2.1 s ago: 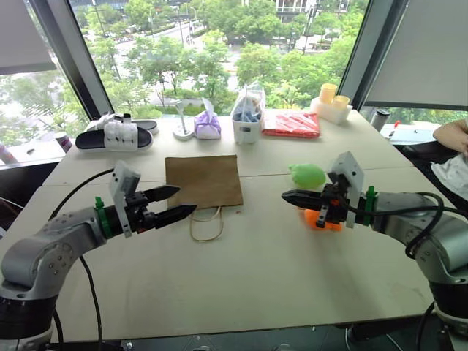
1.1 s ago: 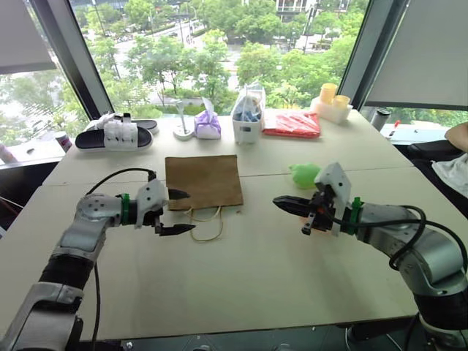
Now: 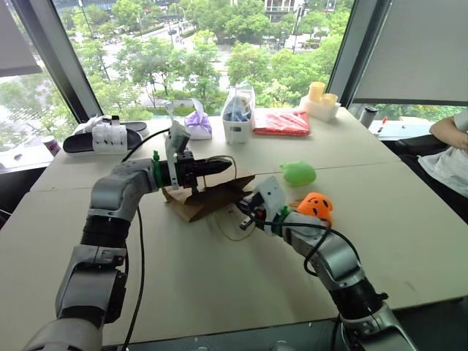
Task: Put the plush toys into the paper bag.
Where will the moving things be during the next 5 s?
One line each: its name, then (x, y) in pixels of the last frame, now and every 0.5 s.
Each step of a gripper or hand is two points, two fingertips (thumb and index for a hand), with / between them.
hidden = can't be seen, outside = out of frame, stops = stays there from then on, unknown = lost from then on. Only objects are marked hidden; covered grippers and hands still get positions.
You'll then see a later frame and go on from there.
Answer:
orange plush toy: (314, 209) (314, 209) (314, 209) (314, 209) (317, 210) (287, 206) (256, 202) (226, 197) (208, 197) stops
left gripper: (231, 162)/(232, 164) (230, 148)/(231, 150) (223, 132)/(224, 134) (235, 148)/(236, 151) (236, 148)/(237, 150) (234, 143)/(235, 146) (231, 139)/(232, 141) (229, 136)/(230, 138) (226, 132)/(227, 134) (223, 132)/(224, 134) (222, 134)/(222, 137)
right gripper: (235, 203)/(236, 201) (222, 200)/(224, 198) (218, 204)/(220, 202) (295, 195)/(310, 187) (294, 217)/(311, 202) (269, 212)/(282, 200) (244, 207)/(253, 198) (217, 202)/(224, 194) (214, 196)/(223, 184) (271, 172)/(291, 150) (281, 177)/(295, 164)
human hand on the left: outside (465, 143)/(467, 149) (464, 143)/(467, 149) (465, 141)/(467, 148) outside outside outside (463, 143)/(467, 151) outside (462, 141)/(466, 150) (456, 139)/(462, 151)

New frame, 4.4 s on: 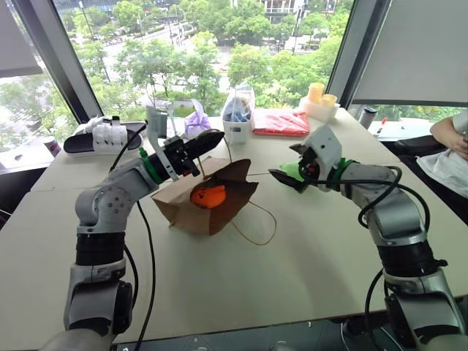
brown paper bag: (204, 196) (204, 197) (203, 197) (203, 198) (200, 196) (187, 194) (182, 191) (181, 190) (180, 188) (178, 188) (212, 187)
orange plush toy: (208, 197) (208, 197) (208, 197) (208, 199) (204, 195) hidden (189, 192) (190, 192) (189, 191) (187, 191) hidden
green plush toy: (298, 173) (296, 173) (295, 173) (272, 164) (221, 196) (201, 195) (213, 189) (221, 187) (219, 187) (218, 187) (224, 159)
left gripper: (223, 132)/(224, 134) (222, 135)/(223, 137) (219, 134)/(220, 136) (222, 135)/(222, 137) (222, 128)/(222, 130) (218, 125)/(219, 127) (204, 111)/(205, 113) (197, 105)/(198, 107) (196, 104)/(197, 106) (193, 102)/(194, 104) (189, 109)/(190, 111)
right gripper: (268, 171)/(290, 147) (279, 178)/(295, 163) (286, 174)/(297, 165) (264, 173)/(273, 162) (217, 204)/(224, 192) (196, 203)/(204, 190) (233, 176)/(252, 157) (251, 182)/(274, 170) (238, 214)/(260, 205) (242, 219)/(250, 215) (260, 150)/(262, 148)
human hand on the left: (464, 142)/(467, 150) (456, 139)/(462, 151) (455, 138)/(461, 151) (453, 137)/(461, 149) (456, 140)/(463, 151) (454, 138)/(462, 151) (456, 138)/(462, 150) (458, 139)/(465, 150) (459, 138)/(465, 150) (462, 141)/(466, 152) (455, 141)/(462, 153)

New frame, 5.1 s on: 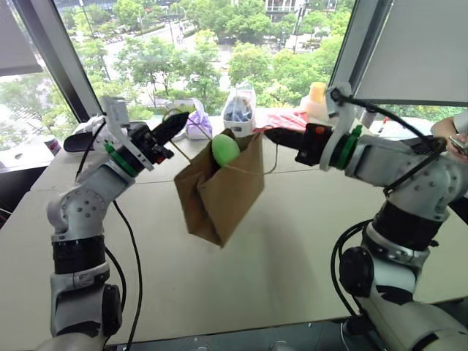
brown paper bag: (220, 186) (237, 197) (236, 197) (230, 197) (231, 197) (231, 197) (231, 197) (237, 199) (243, 200) (251, 203) (242, 204)
green plush toy: (226, 151) (234, 168) (236, 170) (230, 175) (231, 178) (231, 178) (231, 178) (241, 179) (255, 183) (271, 189) (261, 191)
left gripper: (188, 111)/(189, 113) (206, 165)/(208, 167) (197, 154)/(212, 159) (183, 167)/(199, 172) (170, 182)/(186, 188) (185, 211)/(200, 231) (211, 209)/(230, 233) (215, 202)/(229, 220) (218, 197)/(225, 206) (222, 191)/(224, 193) (210, 200)/(212, 202)
right gripper: (264, 132)/(265, 131) (269, 171)/(271, 170) (272, 155)/(292, 150) (283, 149)/(303, 144) (290, 149)/(308, 143) (290, 179)/(309, 169) (249, 197)/(252, 195) (261, 191)/(264, 189) (283, 187)/(285, 184) (315, 177)/(317, 175) (313, 183)/(315, 181)
human hand on the left: (453, 140)/(461, 153) (455, 139)/(461, 151) (461, 143)/(466, 155) (464, 136)/(466, 148) outside outside (464, 140)/(467, 150) outside outside outside outside

